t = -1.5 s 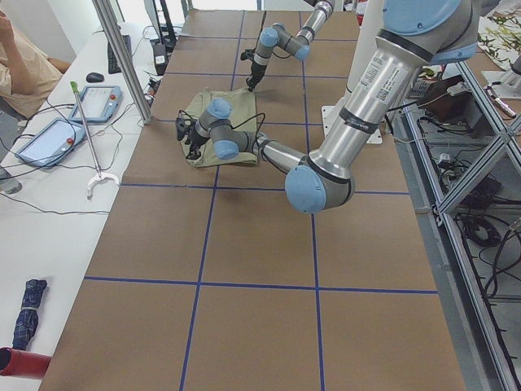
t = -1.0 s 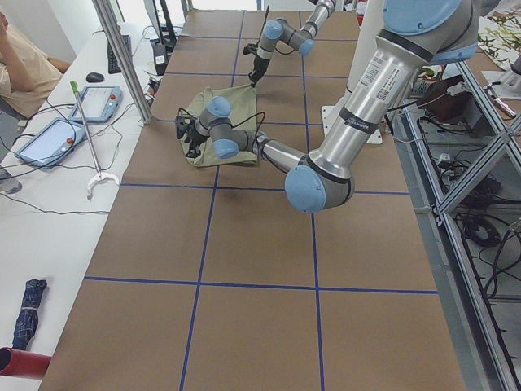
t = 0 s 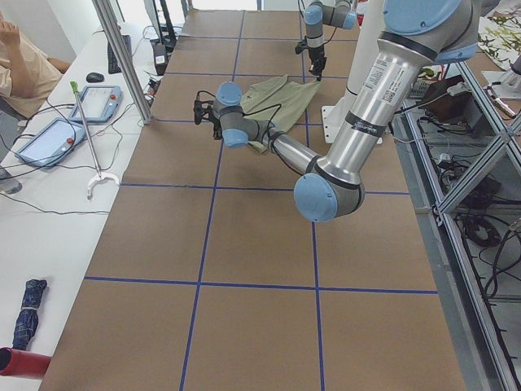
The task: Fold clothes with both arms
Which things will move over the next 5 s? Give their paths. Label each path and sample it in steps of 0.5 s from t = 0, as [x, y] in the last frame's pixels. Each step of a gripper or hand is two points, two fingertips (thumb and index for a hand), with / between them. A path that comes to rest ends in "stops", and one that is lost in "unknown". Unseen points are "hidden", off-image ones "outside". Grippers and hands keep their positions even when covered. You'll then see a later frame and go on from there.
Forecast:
robot's left gripper: [216, 136]/[215, 122] [227, 129]/[225, 114] [244, 132]/[239, 117] [263, 143]/[256, 131] [269, 151]/[262, 140] [273, 151]/[267, 142] [271, 150]/[266, 143] [264, 147]/[263, 145] [262, 146]/[262, 146] [267, 149]/[263, 143] [271, 149]/[268, 143]
robot's right gripper: [320, 81]/[321, 80] [336, 83]/[341, 77] [313, 79]/[323, 70] [281, 66]/[293, 61] [272, 69]/[282, 63] [270, 73]/[280, 67] stops

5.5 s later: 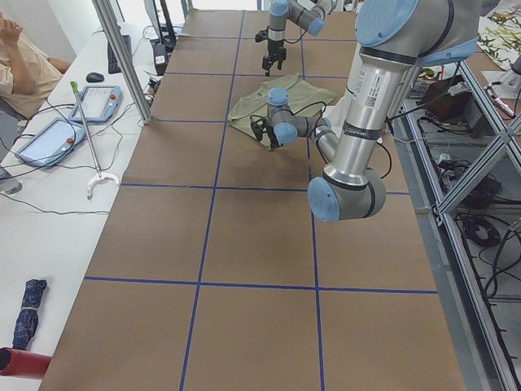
olive green shirt: [280, 108] [273, 112] [263, 116] [250, 122] [242, 126] stops
human hand on the left: [4, 26]/[1, 20] [7, 30]/[4, 21] [10, 33]/[7, 22] outside outside outside outside [6, 16]/[2, 7] stops
human hand on the right: [14, 27]/[10, 21] [18, 29]/[13, 23] [22, 31]/[19, 25] [29, 33]/[29, 26] [32, 32]/[33, 25] [27, 26]/[28, 19] [21, 21]/[20, 13] [13, 16]/[12, 7] stops
robot's left gripper: [273, 148]/[272, 146] [262, 148]/[262, 148] [232, 150]/[232, 150] [194, 143]/[194, 143] [184, 139]/[184, 139] [196, 147]/[195, 136] [203, 147]/[201, 135] stops
robot's right gripper: [268, 76]/[279, 70] [268, 77]/[279, 71] [266, 77]/[277, 71] [260, 75]/[271, 70] [258, 76]/[269, 72] [258, 90]/[267, 84] [269, 106]/[272, 95] [277, 111]/[276, 99] [282, 116]/[279, 102] [287, 116]/[283, 103] [288, 115]/[285, 101]

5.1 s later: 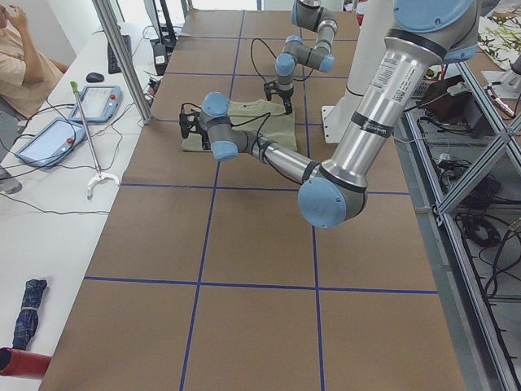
human hand on the left: [6, 16]/[2, 7] [6, 17]/[2, 9] [5, 18]/[1, 10] [5, 19]/[1, 12] outside outside outside outside [3, 23]/[0, 17] outside outside
human hand on the right: [11, 15]/[11, 7] [13, 16]/[14, 7] [13, 17]/[13, 9] [12, 19]/[12, 11] [31, 33]/[33, 26] [34, 36]/[36, 30] [24, 30]/[23, 23] [15, 25]/[13, 18] [10, 23]/[8, 17] [7, 22]/[4, 16] [6, 21]/[2, 15]
robot's left gripper: [204, 146]/[203, 134] [205, 143]/[204, 130] [206, 141]/[204, 129] [206, 141]/[205, 129] [207, 142]/[205, 129] [207, 140]/[206, 127] [208, 136]/[206, 123] [209, 137]/[207, 124] [210, 135]/[208, 123] [211, 133]/[209, 119] [215, 134]/[213, 116]
robot's right gripper: [289, 113]/[285, 99] [291, 97]/[287, 84] [285, 96]/[280, 83] [261, 105]/[258, 92] [245, 112]/[242, 98] [236, 99]/[232, 86] [229, 92]/[225, 79] [219, 100]/[218, 87] [230, 104]/[235, 94] [257, 104]/[266, 98] [275, 107]/[287, 102]

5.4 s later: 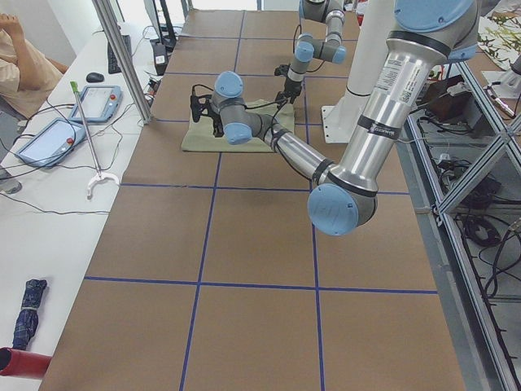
human hand on the right: [5, 20]/[1, 15] [5, 22]/[1, 16] [6, 23]/[2, 17] [5, 23]/[1, 17] [5, 23]/[1, 17] [10, 26]/[7, 20] [19, 30]/[18, 24] [20, 31]/[18, 25] [21, 31]/[18, 25] [22, 31]/[17, 26] [22, 27]/[18, 21]
robot's left gripper: [215, 134]/[213, 116] [215, 132]/[213, 115] [216, 131]/[213, 113] [215, 131]/[213, 113] [218, 134]/[216, 117] [224, 132]/[220, 115] [259, 139]/[252, 124] [293, 148]/[284, 136] [299, 150]/[290, 139] [298, 152]/[291, 142] [294, 146]/[294, 145]

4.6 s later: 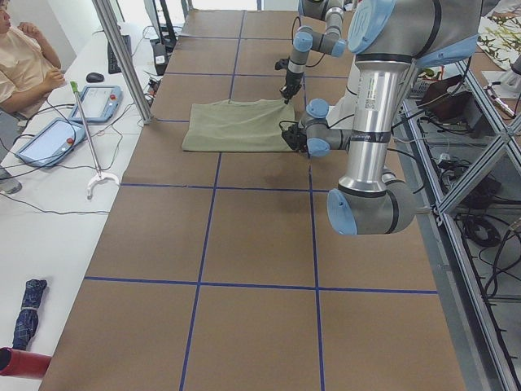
olive green shirt: [240, 126] [241, 126] [249, 124] [258, 122] [260, 122] [255, 123] [250, 124] [246, 123] stops
human hand on the right: [22, 31]/[17, 26] [23, 26]/[18, 20] [22, 24]/[17, 17] [22, 22]/[17, 15] [22, 21]/[18, 14] stops
robot's left gripper: [298, 151]/[291, 143] [294, 144]/[294, 144] [302, 130]/[302, 129] [316, 111]/[315, 110] [293, 108]/[293, 107] [262, 112]/[261, 111] [246, 120]/[246, 120] [217, 134]/[216, 130] [197, 153]/[194, 134] [181, 175]/[187, 155] [165, 218]/[182, 199]
robot's right gripper: [287, 104]/[288, 103] [287, 103]/[288, 103] [294, 97]/[295, 97] [305, 86]/[306, 85] [283, 78]/[284, 78] [258, 82]/[260, 82] [244, 91]/[245, 91] [225, 91]/[229, 90] [204, 82]/[214, 75] [206, 53]/[213, 46] [223, 25]/[226, 19]

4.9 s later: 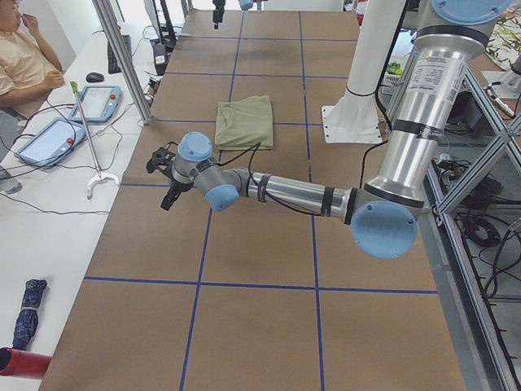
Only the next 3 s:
human hand on the right: [24, 22]/[20, 14] [29, 22]/[28, 14] [34, 21]/[36, 13] [36, 22]/[38, 15] [35, 24]/[35, 16] outside outside
robot's left gripper: [167, 206]/[181, 187] [169, 233]/[186, 212] [183, 241]/[197, 217] [192, 241]/[205, 216] stops
robot's right gripper: [217, 30]/[221, 24] [235, 23]/[235, 17] [243, 19]/[242, 13] [248, 16]/[246, 9] stops

